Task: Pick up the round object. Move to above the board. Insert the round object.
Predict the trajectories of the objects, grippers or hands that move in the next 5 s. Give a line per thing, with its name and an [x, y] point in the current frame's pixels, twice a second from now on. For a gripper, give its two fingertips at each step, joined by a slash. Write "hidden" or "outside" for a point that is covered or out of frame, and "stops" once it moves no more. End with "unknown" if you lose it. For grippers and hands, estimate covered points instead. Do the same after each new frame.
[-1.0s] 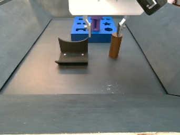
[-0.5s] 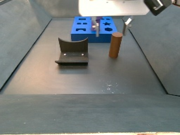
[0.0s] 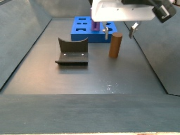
brown cylinder: [115, 45] [116, 45] [117, 46] [118, 46] [121, 47] [126, 44] [137, 36] [144, 26] [145, 15] hidden hidden
gripper: [108, 39]/[128, 38] [107, 41]/[127, 40] [113, 42]/[122, 41] [113, 42]/[122, 41] [114, 42]/[123, 41] [123, 42]/[133, 41] [134, 34]/[145, 33] [142, 20]/[154, 19] [132, 1]/[144, 1] outside outside

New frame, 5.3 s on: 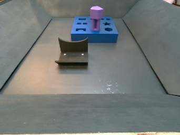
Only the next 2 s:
brown cylinder: hidden hidden [96, 2] [96, 7] [95, 14]
gripper: outside outside outside outside [91, 11]/[98, 11]

